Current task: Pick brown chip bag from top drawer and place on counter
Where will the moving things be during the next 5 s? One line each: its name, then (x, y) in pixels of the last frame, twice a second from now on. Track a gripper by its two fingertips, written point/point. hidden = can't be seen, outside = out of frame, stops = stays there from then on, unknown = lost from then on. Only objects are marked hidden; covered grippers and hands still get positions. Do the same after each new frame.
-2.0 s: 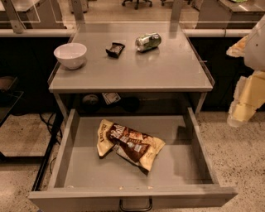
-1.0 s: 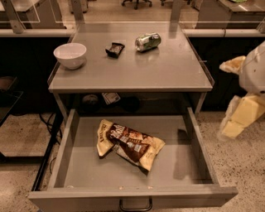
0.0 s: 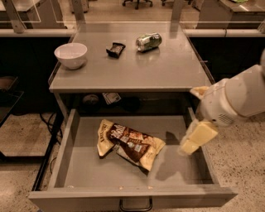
brown chip bag: (130, 144) (130, 144) (130, 144) (130, 144) (130, 144) (130, 144) (130, 144) (128, 145) (124, 148) (122, 150) (122, 149)
robot gripper: (190, 91)/(181, 153) (169, 104)/(157, 162) (156, 115)/(140, 169) (148, 121)/(129, 171) (146, 123)/(125, 171) (145, 125)/(122, 171) (137, 132)/(116, 175) (134, 135)/(113, 175) (129, 138)/(115, 166) (126, 141)/(117, 159) (127, 141)/(118, 157)

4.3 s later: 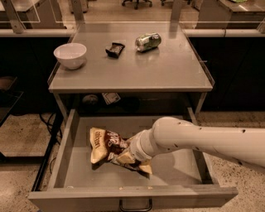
brown chip bag: (122, 150) (122, 149) (121, 149) (123, 145) (129, 137) (135, 129) (141, 116) (146, 102) (151, 79) (149, 75) (145, 63)
robot gripper: (126, 141)/(117, 160) (127, 141)/(118, 158) (127, 141)/(118, 155) (130, 137)/(121, 151) (137, 126)/(128, 141) (145, 115)/(135, 130) (152, 100)/(141, 117) (158, 84)/(147, 103) (165, 60)/(154, 81) (163, 55)/(152, 77) (157, 43)/(148, 64)

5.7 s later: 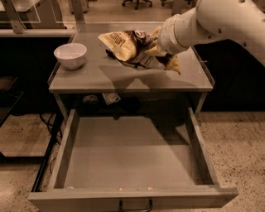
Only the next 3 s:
brown chip bag: (141, 51) (138, 50) (136, 54) stops
robot gripper: (152, 34)/(145, 52) (149, 36)/(143, 53) (147, 40)/(142, 57) (146, 41)/(141, 58) (146, 41)/(141, 58) (147, 36)/(140, 64) (148, 25)/(140, 79)

